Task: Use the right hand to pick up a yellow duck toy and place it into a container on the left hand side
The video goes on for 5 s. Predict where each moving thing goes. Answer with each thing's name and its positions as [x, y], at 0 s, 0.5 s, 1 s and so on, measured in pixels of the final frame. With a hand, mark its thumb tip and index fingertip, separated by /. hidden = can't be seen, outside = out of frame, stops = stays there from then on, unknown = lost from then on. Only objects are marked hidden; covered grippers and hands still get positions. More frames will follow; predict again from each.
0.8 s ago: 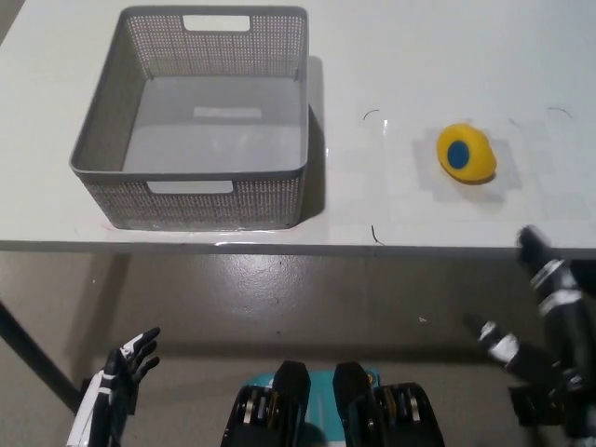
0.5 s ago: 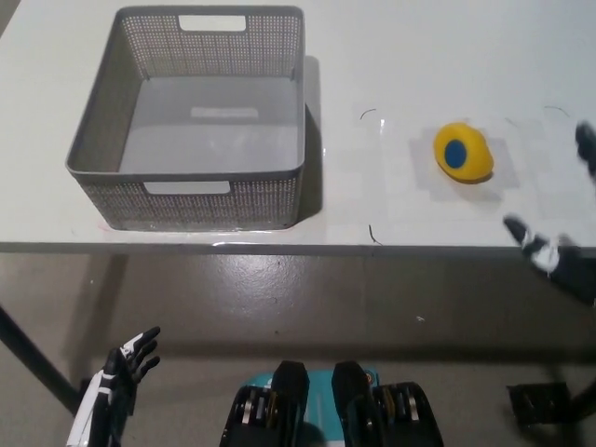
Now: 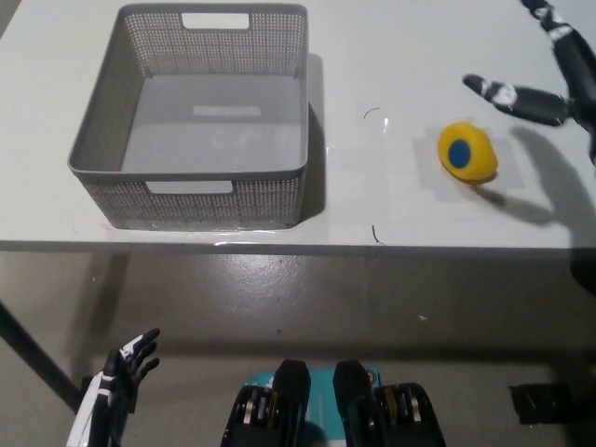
yellow rubber duck: [468, 152] [468, 152] [468, 152] [468, 152] [468, 152] [468, 152] [468, 153] [470, 153] [468, 142] [461, 100] [406, 28]
left robot hand: [115, 353]/[158, 331] [112, 354]/[156, 333] [109, 354]/[153, 333] [107, 351]/[151, 330] [105, 348]/[150, 326] [101, 347]/[146, 324] [90, 342]/[136, 320] [81, 332]/[128, 309] [78, 322]/[126, 298] [78, 318]/[127, 293] [78, 318]/[127, 293]
right robot hand: [465, 79]/[515, 0] [457, 81]/[498, 20] [456, 93]/[489, 42] [453, 108]/[480, 62] [445, 130]/[465, 88] [438, 156]/[454, 114] [444, 167]/[452, 122] [449, 160]/[451, 117] [450, 141]/[454, 95] [447, 96]/[456, 41] outside

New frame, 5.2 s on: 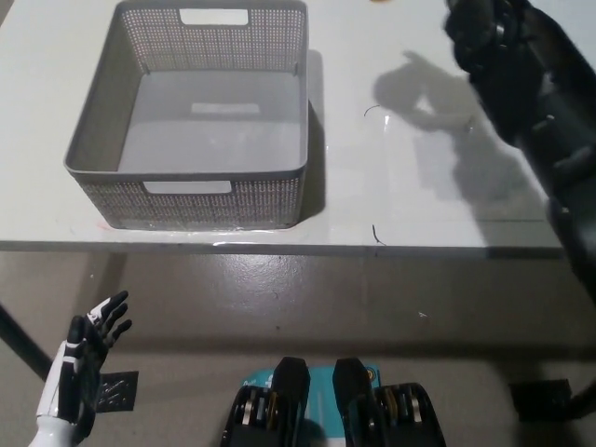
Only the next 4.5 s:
yellow rubber duck: [380, 0] [241, 0] [187, 6] [176, 143] [170, 168] [158, 175] stops
left robot hand: [77, 318]/[127, 293] [86, 320]/[133, 296] [104, 317]/[150, 294] [109, 315]/[152, 293] [112, 312]/[154, 291] [112, 314]/[154, 294] [112, 310]/[153, 292] [101, 294]/[146, 276] [96, 291]/[142, 272] [95, 289]/[141, 270]
right robot hand: outside outside [168, 4]/[179, 0] [169, 20]/[204, 0] [239, 18]/[297, 0] [334, 62]/[400, 0] [433, 227]/[481, 144] [424, 308]/[470, 233] [427, 305]/[469, 239] [426, 304]/[467, 242]

